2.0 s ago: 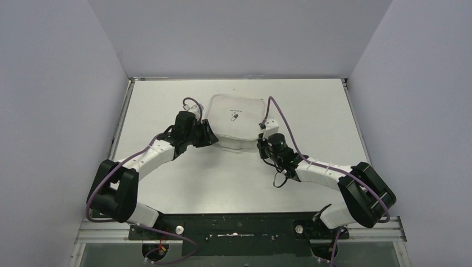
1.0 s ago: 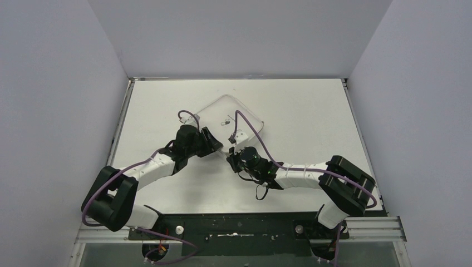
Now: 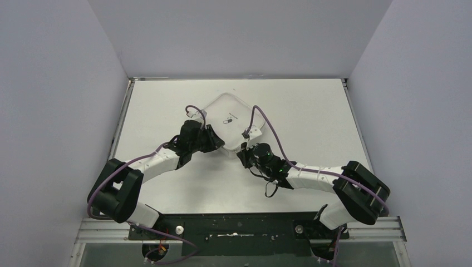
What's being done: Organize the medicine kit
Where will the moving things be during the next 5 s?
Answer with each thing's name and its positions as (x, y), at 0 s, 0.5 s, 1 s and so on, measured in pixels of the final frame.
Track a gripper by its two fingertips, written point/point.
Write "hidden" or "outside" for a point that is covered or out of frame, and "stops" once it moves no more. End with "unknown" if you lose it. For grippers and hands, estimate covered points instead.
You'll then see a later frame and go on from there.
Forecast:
white zippered medicine case: (231, 123) (231, 121) (232, 119) (232, 119) (232, 119) (231, 119) (230, 123) (232, 125) (245, 128) stops
left gripper: (225, 144)/(221, 140) (222, 145)/(219, 141) (212, 152)/(210, 148) (214, 146)/(212, 141) (216, 142)/(213, 137) (218, 141)/(213, 134) (223, 142)/(214, 130) (226, 147)/(219, 139) (231, 149)/(228, 145) (233, 148)/(229, 143) (234, 146)/(230, 142)
right gripper: (237, 154)/(240, 151) (243, 150)/(246, 147) (252, 149)/(254, 146) (250, 146)/(253, 142) (248, 144)/(251, 140) (245, 145)/(248, 141) (234, 154)/(237, 151) (229, 160)/(231, 157) (232, 162)/(235, 159) (238, 161)/(240, 158) (240, 159)/(243, 156)

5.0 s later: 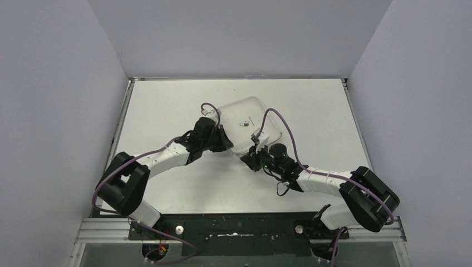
white zippered medicine case: (248, 126) (250, 123) (255, 121) (258, 120) (260, 120) (258, 122) (254, 124) (253, 125) (253, 124) (251, 126) (249, 129)
left gripper: (234, 146)/(230, 142) (234, 140)/(226, 130) (239, 139)/(234, 133) (243, 138)/(239, 134) (245, 137)/(242, 134) (240, 141)/(235, 134) (234, 147)/(224, 131) (232, 141)/(228, 135) (229, 136)/(226, 133) (230, 145)/(226, 140) (230, 155)/(226, 149)
right gripper: (240, 159)/(243, 156) (243, 157)/(245, 154) (245, 154)/(248, 151) (247, 153)/(250, 150) (250, 151)/(252, 148) (244, 153)/(246, 150) (238, 153)/(240, 150) (233, 151)/(235, 148) (228, 148)/(230, 145) (233, 148)/(233, 142) (240, 149)/(237, 139)

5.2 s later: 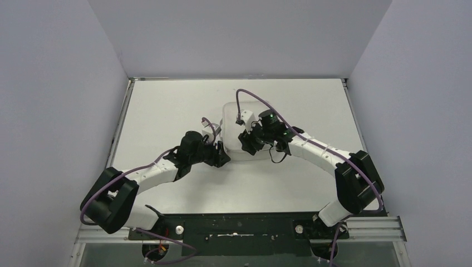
left gripper: (230, 159)/(226, 153) (231, 159)/(228, 154) (229, 156)/(227, 152) (225, 152)/(223, 150) (222, 151)/(220, 149) (223, 151)/(221, 149) (223, 150)/(221, 148) (223, 150)/(221, 148) (225, 153)/(223, 151) (227, 155)/(225, 152) (230, 156)/(227, 153)
right gripper: (243, 149)/(238, 137) (241, 152)/(237, 142) (238, 153)/(234, 146) (235, 152)/(233, 148) (238, 149)/(236, 145) (240, 149)/(237, 145) (236, 147)/(234, 143) (231, 146)/(230, 140) (228, 145)/(230, 136) (245, 129)/(256, 115) (259, 135)/(267, 128)

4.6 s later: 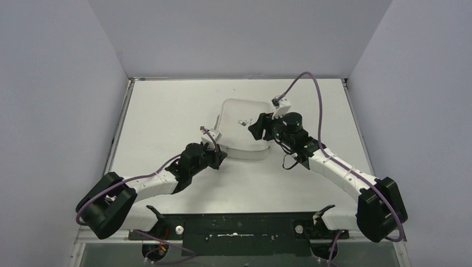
white zippered medicine case: (246, 128) (246, 128) (239, 127) (235, 128) (234, 128) (236, 127) (244, 134) (245, 129) (244, 122) (240, 119) (236, 116)
left gripper: (227, 155)/(225, 152) (231, 156)/(228, 153) (236, 157)/(234, 154) (239, 158)/(236, 155) (238, 156)/(236, 154) (239, 155)/(236, 152) (247, 165)/(245, 162) (239, 155)/(237, 153) (230, 144)/(228, 142) (228, 143)/(225, 141) (226, 143)/(223, 140)
right gripper: (249, 129)/(260, 115) (262, 138)/(270, 132) (258, 141)/(263, 139) (256, 135)/(265, 138) (255, 122)/(263, 124) (259, 117)/(264, 118) (271, 135)/(272, 129) (262, 139)/(265, 138) (250, 141)/(256, 144) (243, 138)/(247, 138) (235, 134)/(238, 133)

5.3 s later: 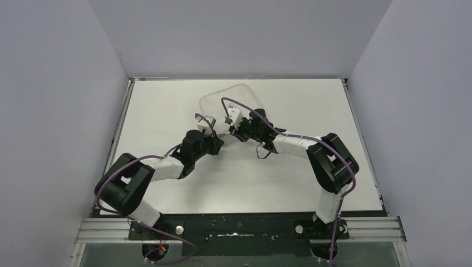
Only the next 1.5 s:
left gripper: (224, 142)/(222, 140) (224, 139)/(218, 142) (224, 134)/(214, 145) (224, 132)/(212, 146)
right gripper: (230, 132)/(232, 130) (242, 130)/(250, 133) (255, 127)/(270, 136) (263, 126)/(282, 138)

